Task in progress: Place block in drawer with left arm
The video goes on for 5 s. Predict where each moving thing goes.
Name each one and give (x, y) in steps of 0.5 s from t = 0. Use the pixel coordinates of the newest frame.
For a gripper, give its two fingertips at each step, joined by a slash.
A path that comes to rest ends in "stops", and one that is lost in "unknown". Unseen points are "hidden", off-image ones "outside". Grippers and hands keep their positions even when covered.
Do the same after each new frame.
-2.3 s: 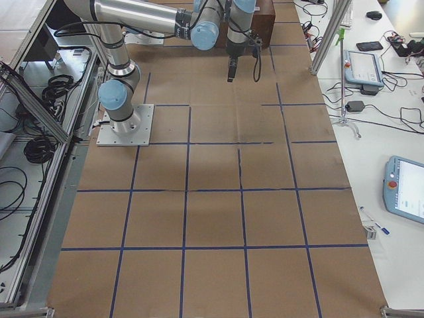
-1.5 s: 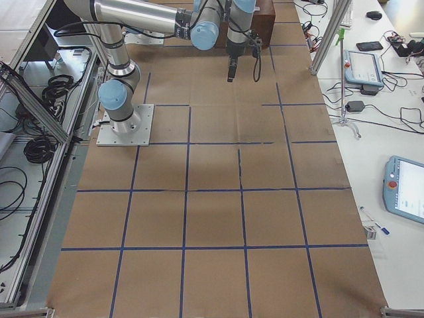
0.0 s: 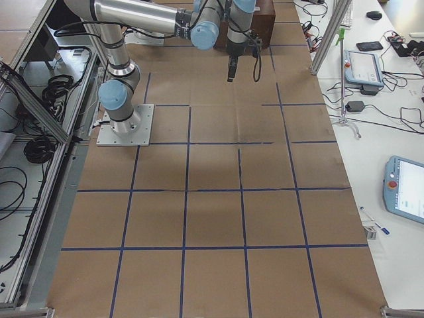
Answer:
robot's left gripper: outside outside outside outside outside outside/(240, 0) outside/(241, 1) outside outside outside outside

